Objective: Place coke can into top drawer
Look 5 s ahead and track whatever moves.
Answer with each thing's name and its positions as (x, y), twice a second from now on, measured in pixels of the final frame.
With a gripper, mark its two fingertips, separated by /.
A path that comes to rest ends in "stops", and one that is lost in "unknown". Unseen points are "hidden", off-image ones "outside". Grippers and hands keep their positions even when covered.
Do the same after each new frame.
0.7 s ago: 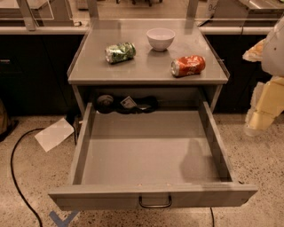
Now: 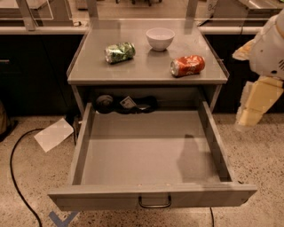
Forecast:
robot gripper with yellow fingers: (241, 128)/(234, 56) (231, 115)/(225, 50) (222, 102)/(217, 45) (214, 92)/(210, 40) (209, 88)/(205, 39) (204, 84)/(199, 38) (194, 82)/(188, 37) (187, 82)/(180, 39) (185, 83)/(180, 42) (186, 83)/(181, 43) (186, 81)/(183, 45)

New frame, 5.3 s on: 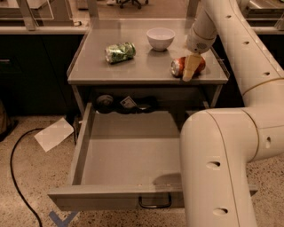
red coke can: (188, 66) (187, 65) (186, 65) (182, 63) (181, 64) (178, 71) (177, 80) (174, 97) (165, 127) (158, 145) (152, 155)
robot gripper with yellow fingers: (186, 80)/(184, 47) (184, 76)/(183, 51) (182, 73)/(182, 56) (177, 71)/(177, 54) (176, 72)/(176, 54) (173, 79)/(173, 61) (172, 88)/(172, 69) (168, 105)/(169, 85) (159, 135)/(161, 117) (153, 152)/(155, 134) (148, 162)/(151, 144)

